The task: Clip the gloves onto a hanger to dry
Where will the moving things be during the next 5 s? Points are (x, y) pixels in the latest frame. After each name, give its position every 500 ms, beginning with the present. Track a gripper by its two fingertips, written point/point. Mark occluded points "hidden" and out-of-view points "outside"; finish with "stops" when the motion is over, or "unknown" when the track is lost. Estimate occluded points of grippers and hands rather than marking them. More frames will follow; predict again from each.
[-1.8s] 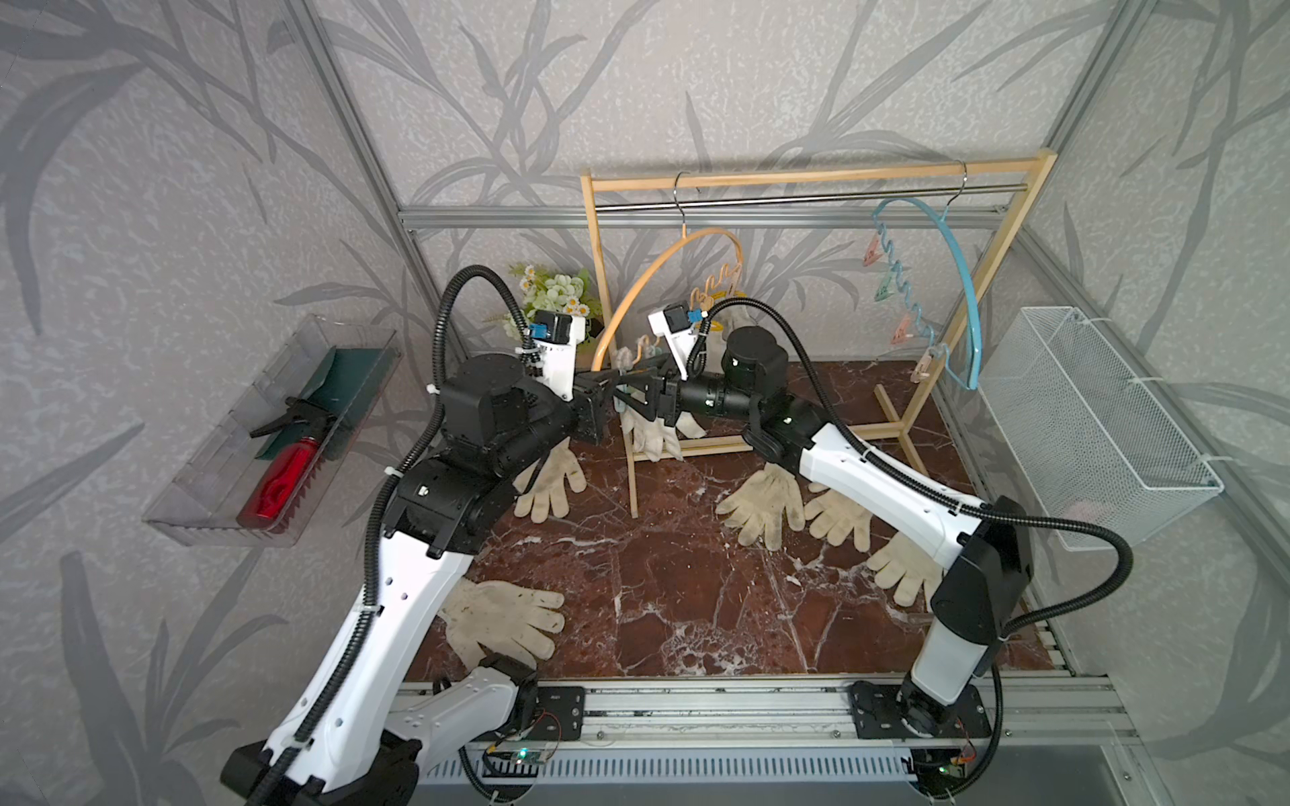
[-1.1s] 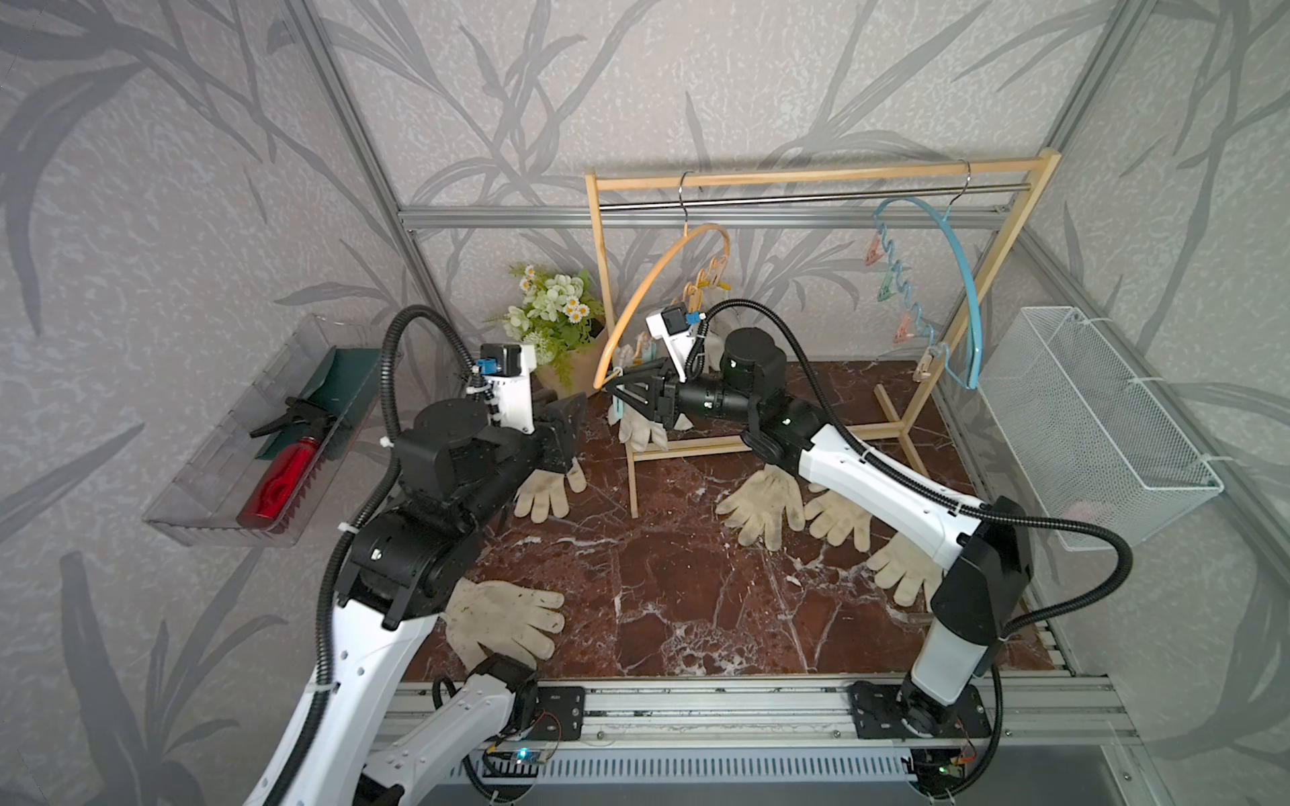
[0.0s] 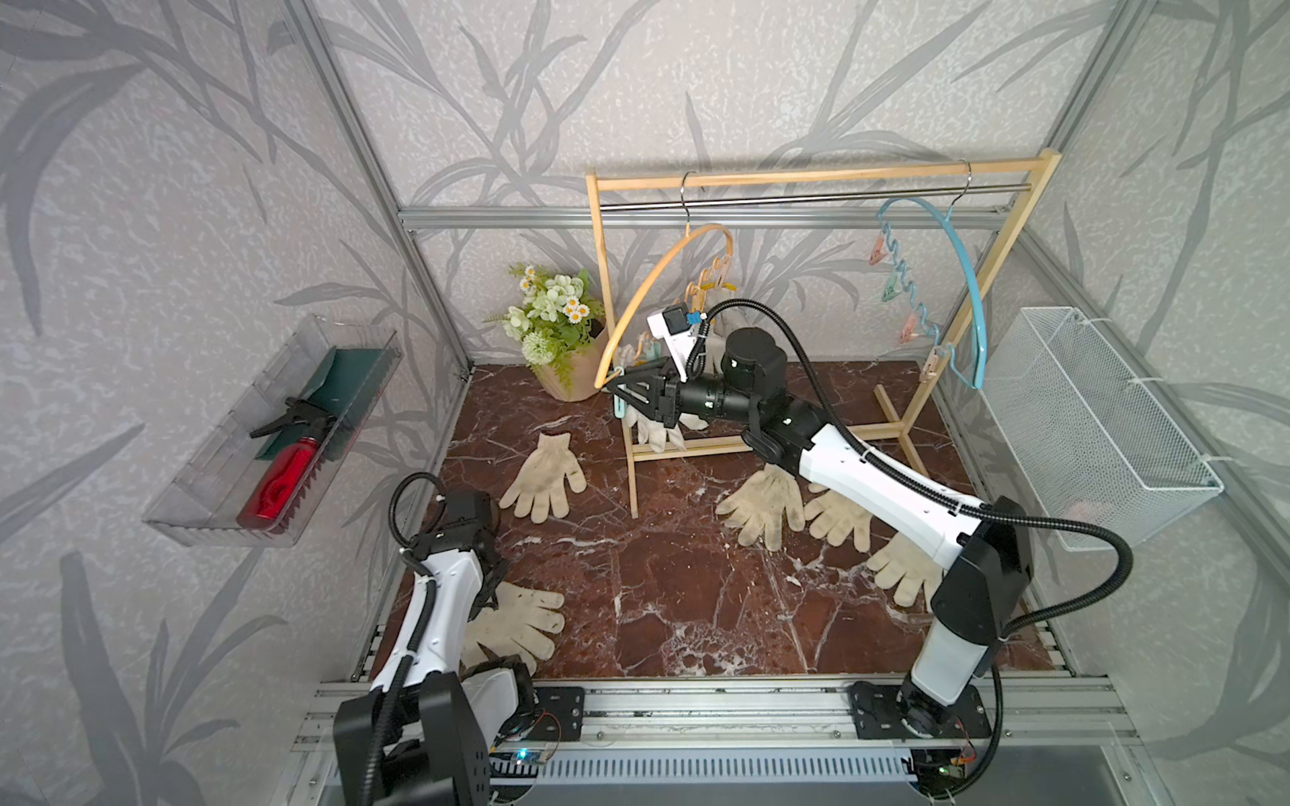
white glove with yellow cuff: (500, 621) (500, 621) (502, 619) (505, 606) (506, 602) (506, 602) (514, 588) (563, 518) (596, 484) (618, 474) (631, 467)
robot's left gripper: (468, 604)/(483, 583) (467, 622)/(481, 595) (479, 597)/(479, 597) (477, 573)/(477, 573) (469, 584)/(481, 566) (472, 593)/(482, 576) (488, 556)/(488, 556) (550, 481)/(550, 481) (614, 457)/(614, 457) (629, 450)/(629, 450) (625, 446)/(625, 446)

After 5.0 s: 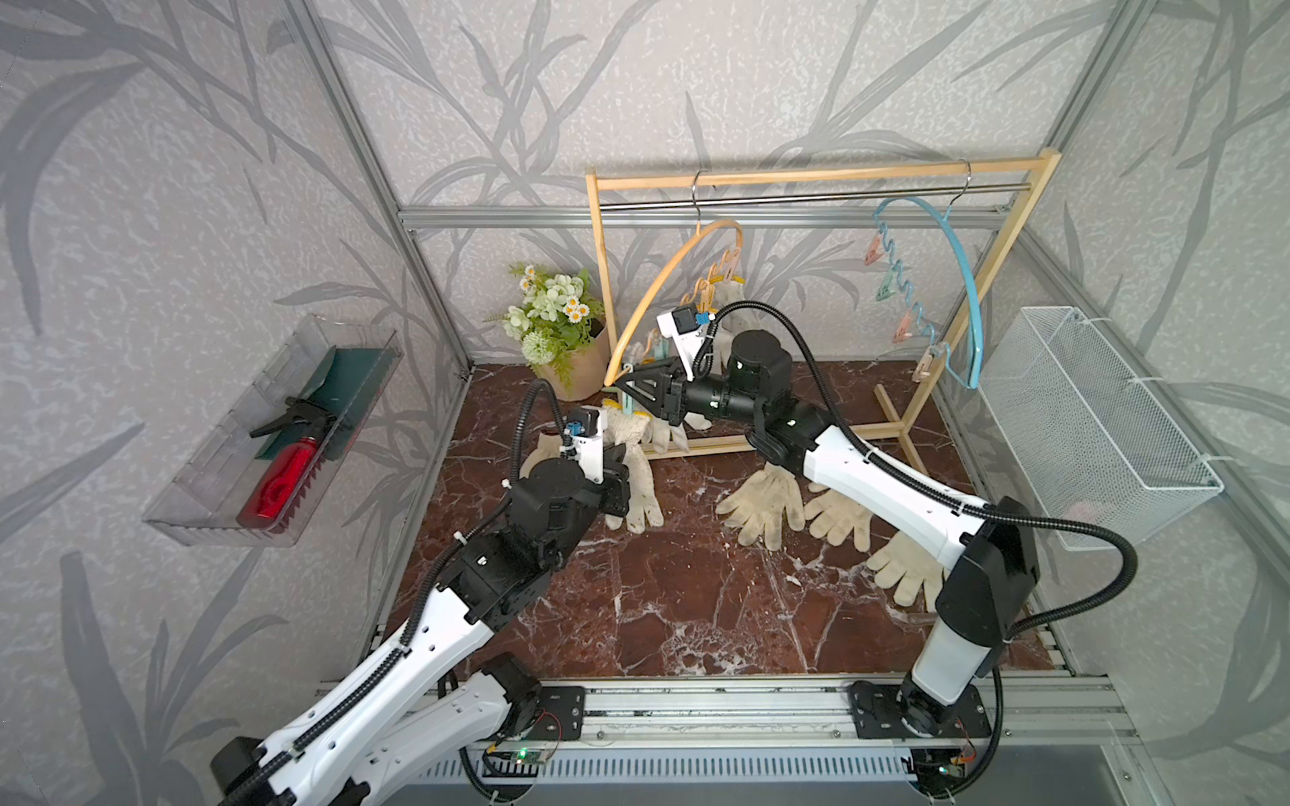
orange clip hanger: (677, 296) (680, 296) (683, 296) (686, 296) (687, 296) (688, 296) (693, 297) (706, 298) (718, 300) stops
white glove with yellow cuff: (631, 467) (629, 471) (637, 463) (636, 462) (633, 459) (633, 451) (642, 449) (675, 442) (702, 459) (723, 455) (744, 448)
white glove with yellow cuff: (659, 407) (662, 407) (661, 403) (664, 403) (665, 404) (665, 405) (670, 405) (689, 407) (711, 405) stops
robot's left gripper: (625, 447)/(625, 447) (623, 452)/(624, 452) (629, 440)/(629, 440) (627, 443)/(628, 443) (629, 443)/(629, 443) (629, 428)/(629, 428) (624, 436)/(632, 438) (602, 431)/(635, 437) (623, 367)/(658, 372) (666, 362)/(699, 371) (670, 364)/(703, 374)
robot's right gripper: (618, 378)/(624, 373) (619, 377)/(624, 373) (619, 375)/(624, 371) (622, 374)/(626, 371) (621, 374)/(625, 371) (621, 372)/(625, 369) (625, 378)/(639, 368) (669, 383)/(690, 369) (770, 358)/(810, 341) (932, 302)/(996, 301) (931, 292)/(980, 298)

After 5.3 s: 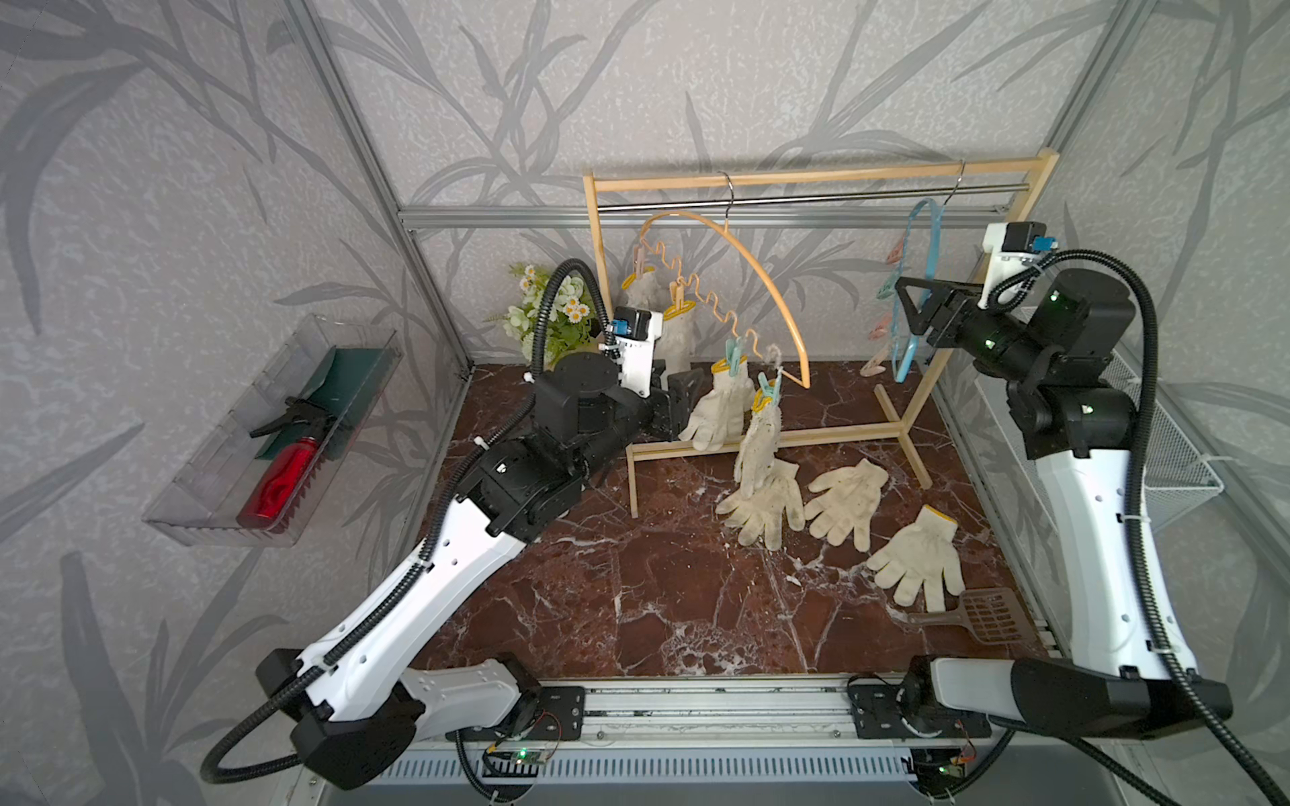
blue clip hanger: (913, 284) (887, 277) (889, 276) (894, 280) (887, 278) (878, 276) (869, 274) (853, 273) (845, 272) stops
white glove with yellow cuff: (758, 443) (767, 439) (757, 447) (756, 442) (754, 441) (752, 441) (750, 441) (730, 450) (717, 450) (712, 452) (715, 437)
robot's left gripper: (671, 364)/(703, 374) (678, 360)/(710, 371) (728, 326)/(758, 338) (816, 315)/(839, 330) (844, 334)/(867, 350) (847, 339)/(851, 342) (822, 328)/(826, 330) (792, 318)/(796, 321) (783, 318)/(787, 321) stops
robot's right gripper: (897, 281)/(925, 284) (840, 282)/(863, 280) (839, 276)/(871, 276) (877, 274)/(900, 276) (869, 272)/(889, 274) (863, 272)/(888, 274) (867, 273)/(899, 275) (881, 285)/(914, 288) (846, 319)/(874, 312) (836, 321)/(859, 311) (833, 299)/(851, 289)

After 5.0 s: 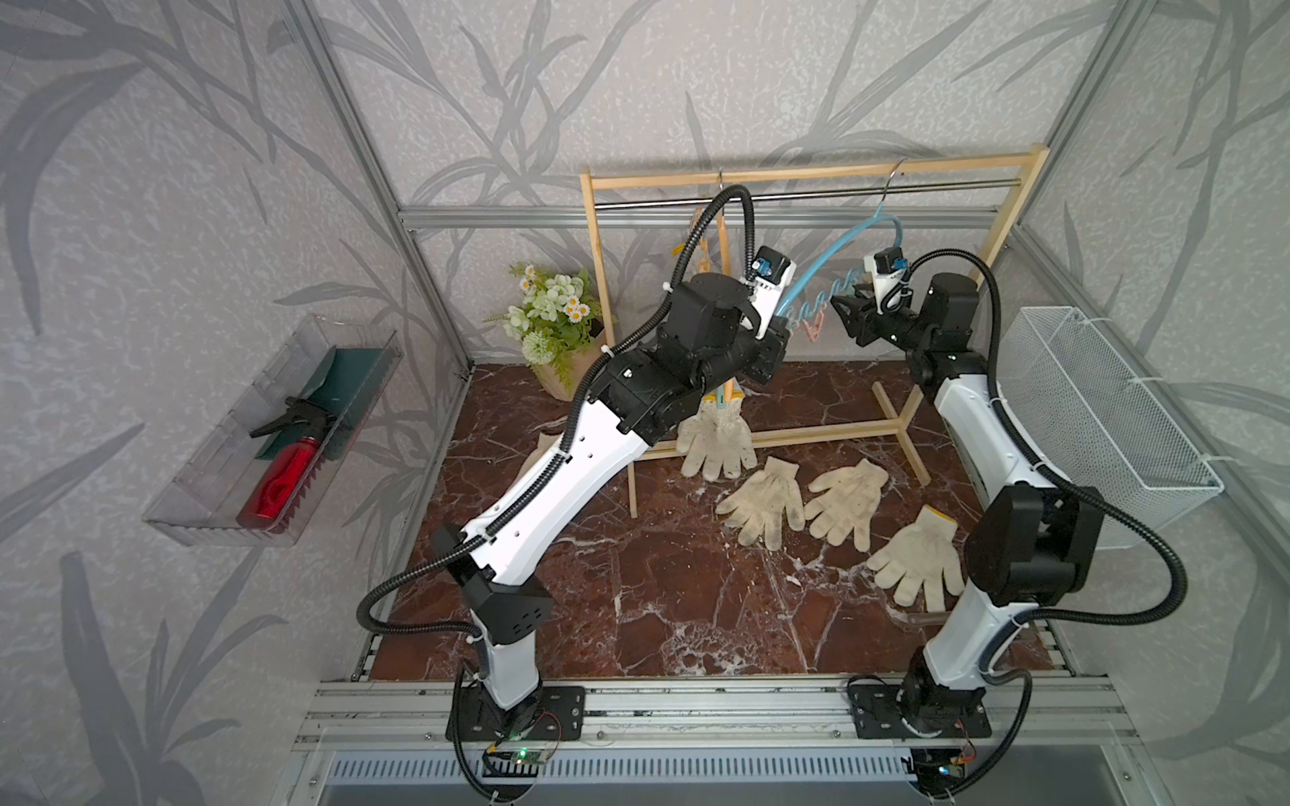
white glove with yellow cuff: (716, 435) (712, 453) (712, 452) (710, 445) (697, 439) (687, 447) (661, 439) (695, 447) (712, 451) (737, 445) (750, 446)
robot's left gripper: (779, 317)/(783, 319) (779, 317)/(783, 319) (779, 316)/(783, 318) (777, 315)/(781, 317) (766, 320)/(786, 331) (732, 384)/(751, 395) (580, 412)/(598, 413) (544, 453)/(559, 450) (539, 458)/(554, 455) (542, 465)/(560, 461) (556, 471)/(556, 471)

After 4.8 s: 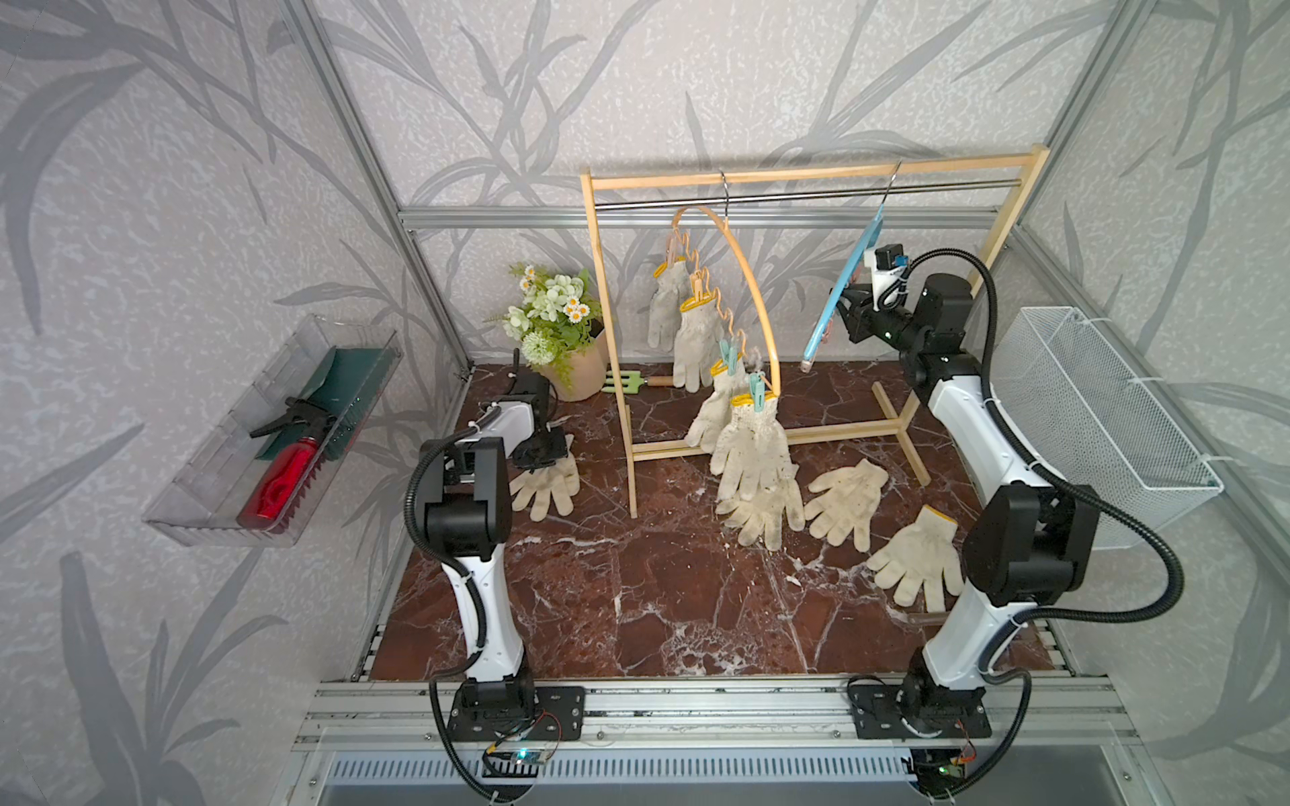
white glove with yellow cuff: (752, 447) (748, 445) (752, 442) (756, 440) (748, 441) (735, 440) (720, 440) stops
white glove with red cuff: (544, 476) (602, 477) (694, 489) (794, 491) (846, 458) (825, 415) (817, 395) (822, 388) (818, 385) (830, 395) (846, 411)
white glove with yellow cuff: (716, 409) (713, 409) (719, 408) (725, 407) (718, 407) (708, 405) (695, 400) (694, 396) (691, 389) (698, 397) (693, 407)
robot's left gripper: (551, 462)/(552, 462) (581, 445)/(581, 445) (687, 481)/(688, 481) (802, 493)/(802, 493) (835, 449)/(835, 449) (817, 412)/(817, 412) (808, 382)/(808, 382) (815, 378)/(816, 378) (813, 375)/(813, 375) (831, 399)/(831, 399) (839, 406)/(839, 406)

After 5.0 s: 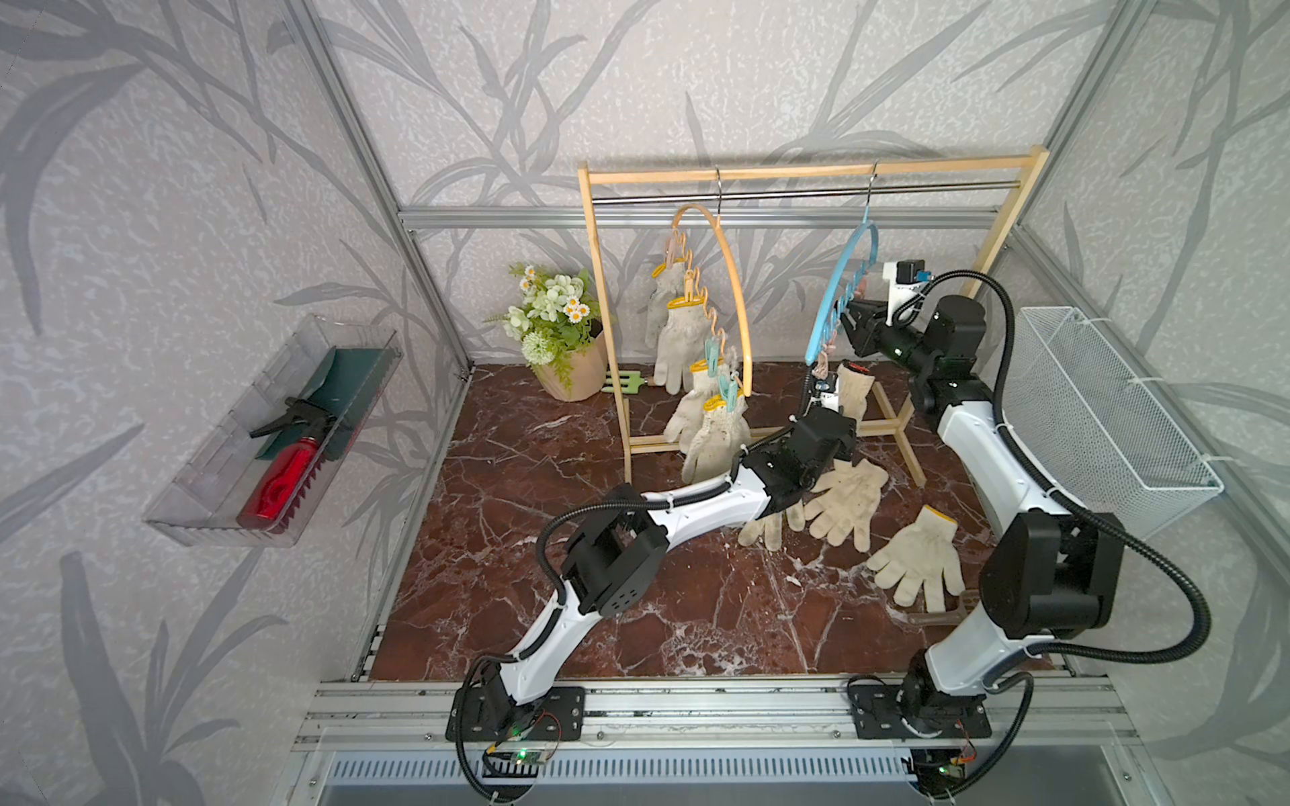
blue clip hanger: (842, 288) (830, 282) stops
white glove with yellow cuff: (718, 443) (720, 442) (712, 443) (707, 441) (705, 440) (698, 439) (688, 437) (682, 438) (688, 441) stops
white glove with red cuff: (846, 411) (812, 391) (814, 387) (820, 387) (818, 386) (813, 384) (806, 382) (805, 376) (809, 372) stops
robot's left gripper: (839, 406)/(839, 406) (800, 380)/(800, 381) (809, 381)/(809, 381) (808, 373)/(808, 373) (806, 370)/(806, 370) (801, 380)/(801, 380) (792, 370)/(792, 370) (793, 361)/(793, 361) (797, 357)/(797, 357) (799, 367)/(799, 367) (804, 356)/(804, 356)

